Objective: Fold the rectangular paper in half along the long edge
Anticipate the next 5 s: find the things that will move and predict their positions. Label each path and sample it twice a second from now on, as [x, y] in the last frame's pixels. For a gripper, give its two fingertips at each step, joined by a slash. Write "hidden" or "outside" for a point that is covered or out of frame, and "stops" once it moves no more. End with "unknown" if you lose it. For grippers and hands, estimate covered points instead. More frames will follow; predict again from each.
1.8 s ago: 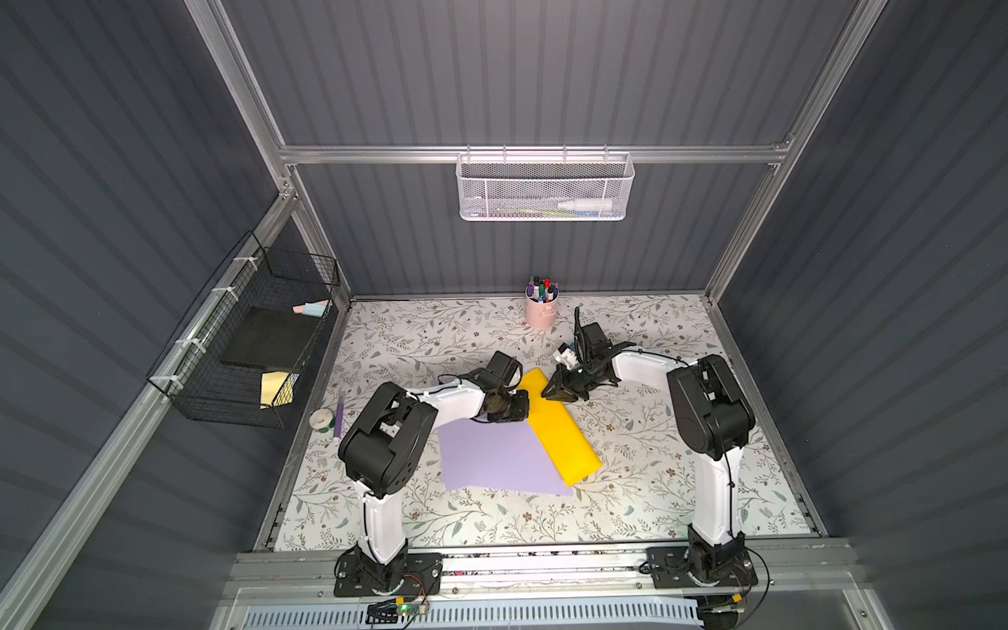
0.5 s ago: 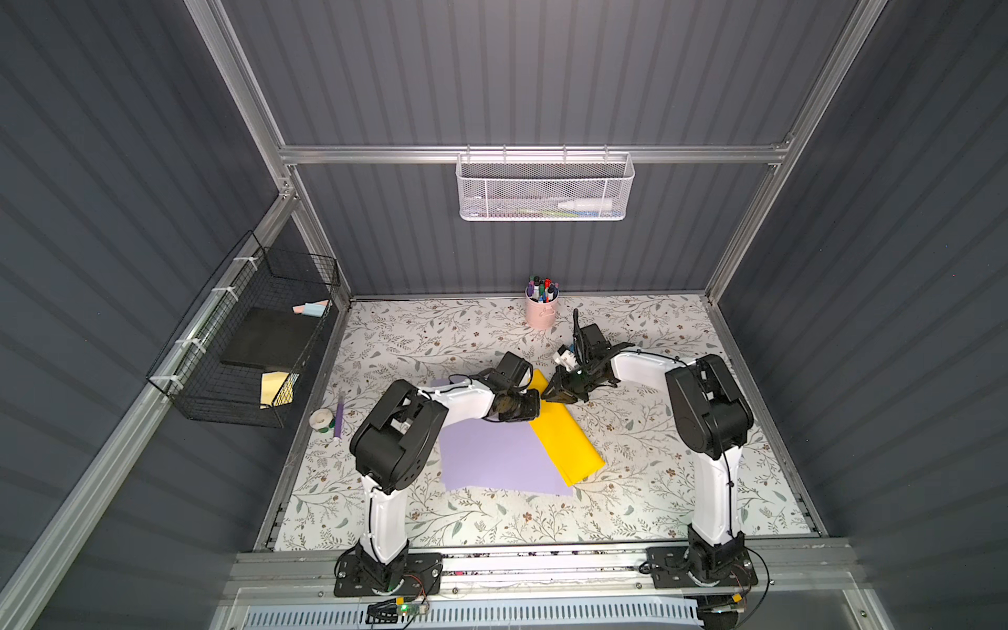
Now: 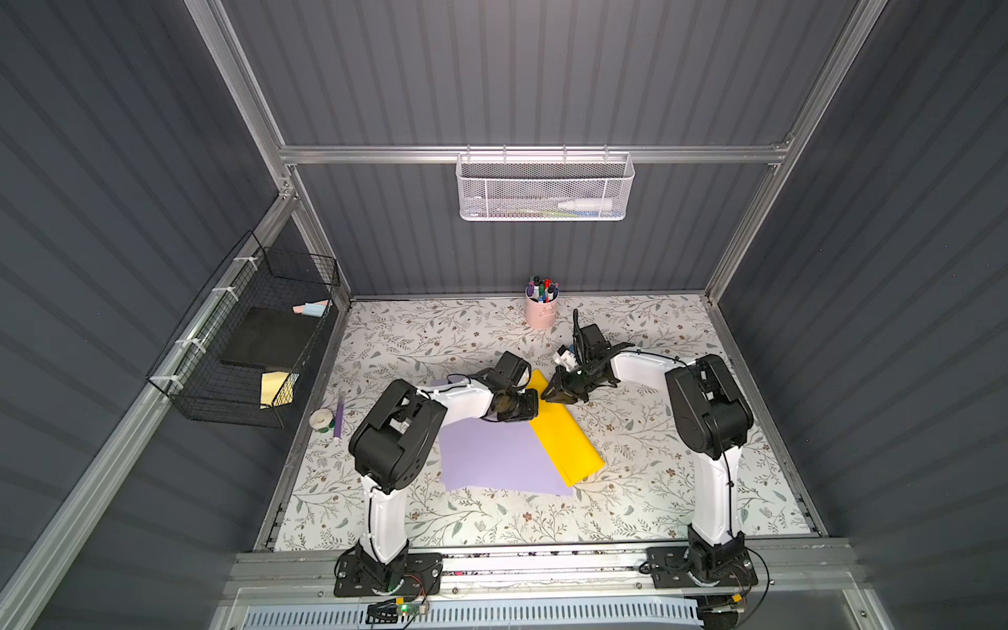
robot's right gripper: [541, 398]/[545, 400] [540, 397]/[545, 399] [540, 399]/[544, 402] [539, 400]/[543, 403] [538, 398]/[542, 401] [537, 399]/[541, 403] [540, 389]/[546, 394] [570, 395]/[576, 401] [563, 408]/[566, 412] stops

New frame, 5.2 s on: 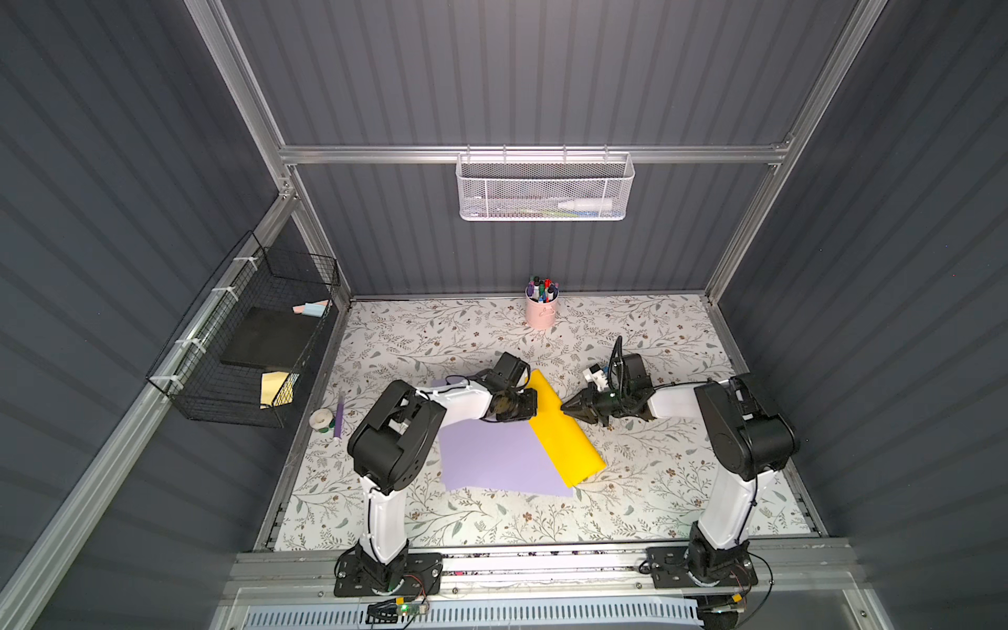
robot's right gripper: [561, 409]/[563, 412] [560, 411]/[563, 414] [560, 411]/[562, 414] [558, 414]/[561, 418] [557, 414]/[559, 417] [553, 416]/[556, 419] [552, 416]/[555, 420] [560, 383]/[566, 390] [565, 400]/[574, 408] [561, 412]/[569, 418] [560, 411]/[565, 416]

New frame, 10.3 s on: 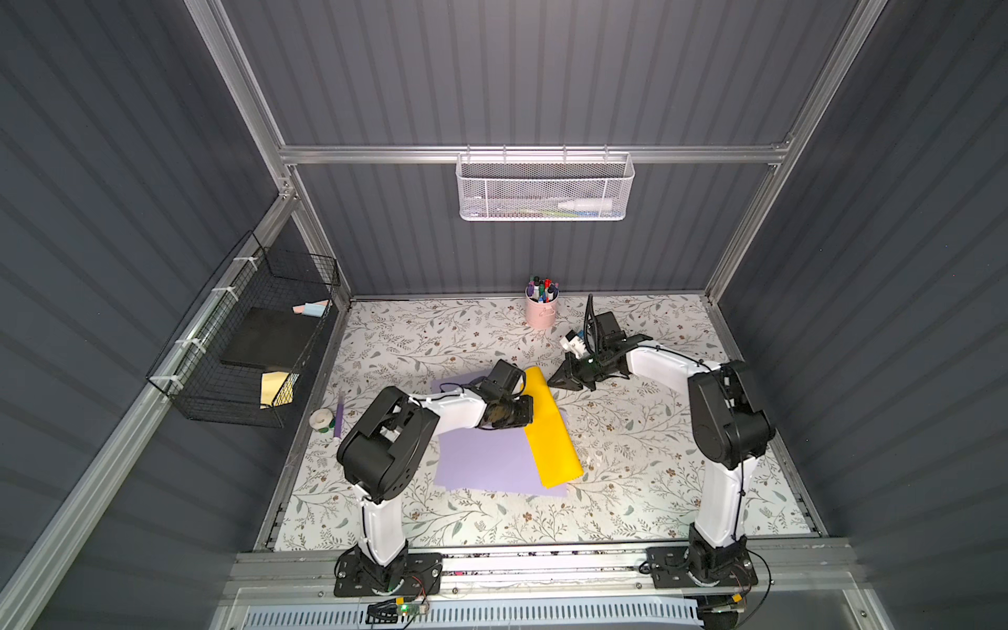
robot's right gripper: [548, 384]/[548, 385] [542, 398]/[543, 398] [554, 401]/[554, 401] [561, 387]/[562, 387] [548, 389]/[548, 389] [573, 382]/[573, 382] [547, 385]/[548, 385] [577, 378]/[577, 379] [552, 389]/[552, 389] [564, 403]/[564, 403] [575, 403]/[575, 403]

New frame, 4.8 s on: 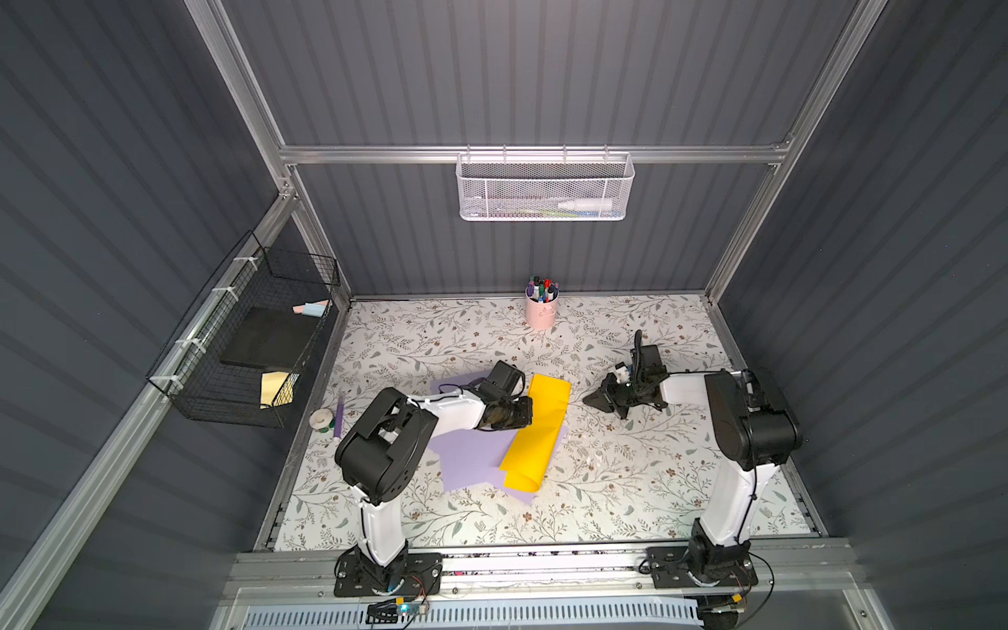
robot's right gripper: [583, 402]/[583, 402] [551, 415]/[551, 415] [580, 426]/[580, 426] [548, 421]/[548, 422] [565, 445]/[565, 446] [562, 436]/[562, 436] [552, 464]/[553, 464] [570, 465]/[570, 465] [544, 480]/[544, 480] [577, 493]/[577, 494] [536, 478]/[536, 479]

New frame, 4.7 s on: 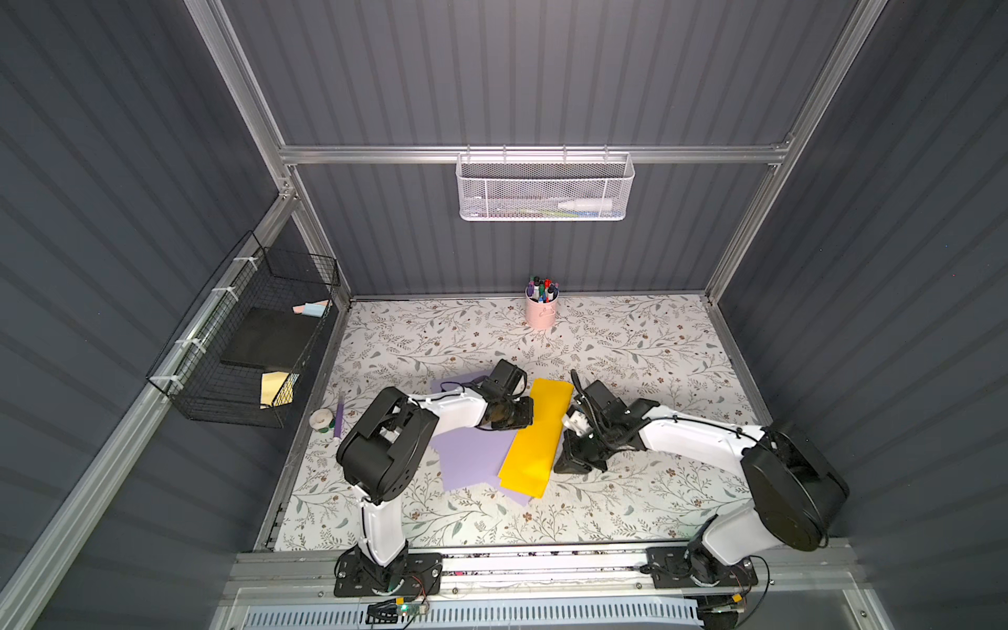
robot's right gripper: [555, 471]/[556, 472] [538, 488]/[538, 488] [558, 496]/[559, 496] [584, 486]/[594, 491] [563, 474]/[578, 485] [559, 476]/[564, 481] [559, 479]/[560, 479] [553, 468]/[561, 474] [555, 470]/[555, 470] [549, 457]/[557, 462] [552, 451]/[559, 456]

